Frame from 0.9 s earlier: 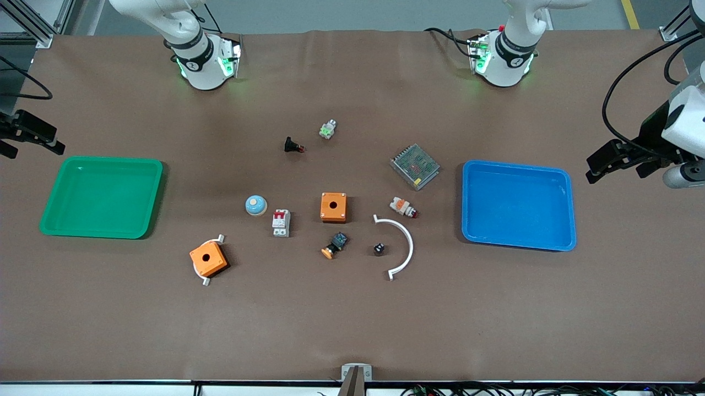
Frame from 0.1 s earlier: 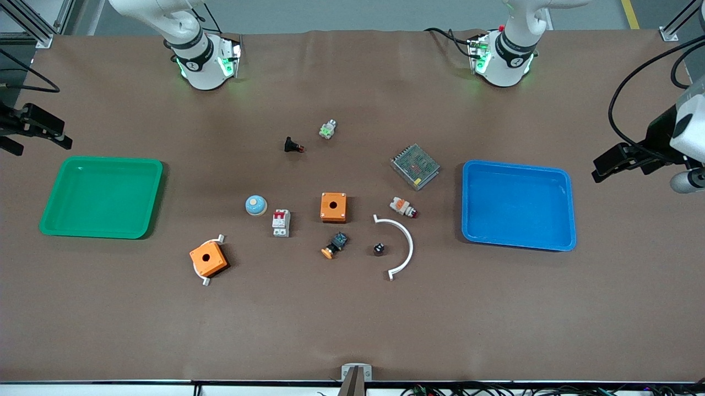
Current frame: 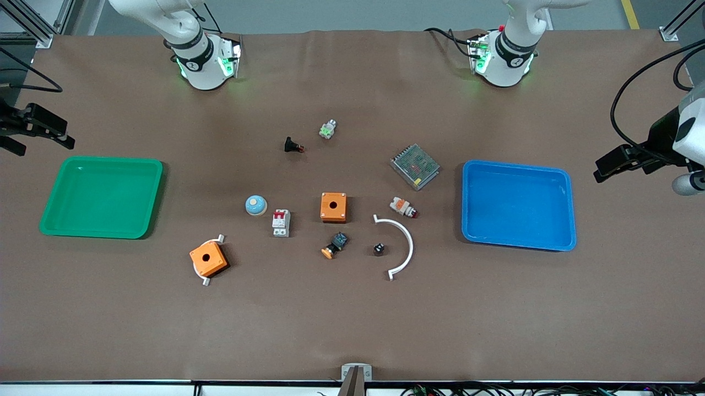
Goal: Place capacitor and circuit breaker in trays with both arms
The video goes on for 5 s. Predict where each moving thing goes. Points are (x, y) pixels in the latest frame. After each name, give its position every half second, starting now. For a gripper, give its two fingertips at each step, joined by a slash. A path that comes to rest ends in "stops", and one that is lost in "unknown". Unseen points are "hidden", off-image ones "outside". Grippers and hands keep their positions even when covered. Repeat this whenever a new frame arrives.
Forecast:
white and red circuit breaker: (281, 223) (281, 223) (281, 223) (281, 223) (281, 223) (281, 223) hidden (281, 223) (224, 206) (176, 197) (140, 194)
robot's left gripper: (597, 179)/(641, 171) (574, 186)/(617, 179) (513, 202)/(552, 198) (454, 223)/(489, 218) (399, 236)/(431, 229) (373, 238)/(404, 232) (366, 248)/(395, 241) (366, 255)/(394, 248) (367, 254)/(386, 249) stops
robot's right gripper: (27, 152)/(72, 146) (80, 170)/(121, 164) (182, 200)/(219, 199) (219, 217)/(252, 216) (252, 223)/(281, 222) (263, 225)/(289, 224) (269, 229)/(289, 228) (273, 225)/(286, 225) (221, 214)/(235, 214) (167, 205)/(181, 204) (131, 203)/(144, 200)

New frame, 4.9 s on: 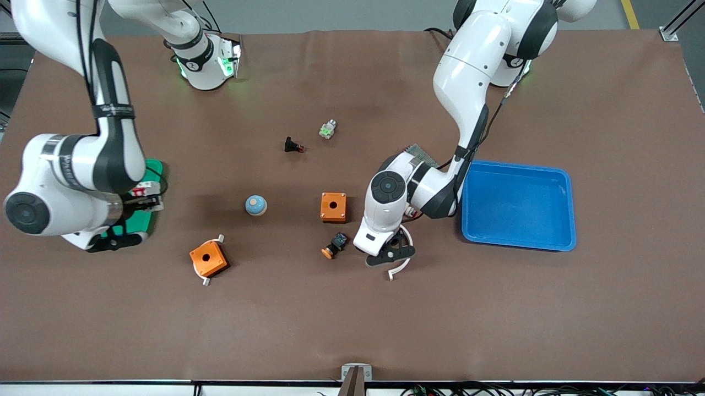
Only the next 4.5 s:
white and red circuit breaker: (148, 195) (113, 194) (113, 195) (115, 196) stops
small black capacitor: hidden hidden (433, 251) (484, 233) (508, 220) (507, 215) stops
robot's left gripper: (370, 252)/(382, 249) (376, 254)/(387, 251) (424, 258)/(435, 254) (497, 237)/(508, 234) (508, 222)/(519, 220) (502, 218)/(515, 217) (507, 238)/(537, 234) (554, 234)/(590, 227) (597, 195)/(636, 188) (615, 156)/(660, 153)
robot's right gripper: (142, 204)/(156, 201) (106, 202)/(118, 197) (106, 201)/(118, 197) (106, 203)/(118, 199) (111, 203)/(124, 198) (94, 205)/(121, 193) (64, 204)/(101, 194) (67, 182)/(107, 177) (47, 169)/(89, 163) (46, 169)/(89, 163)

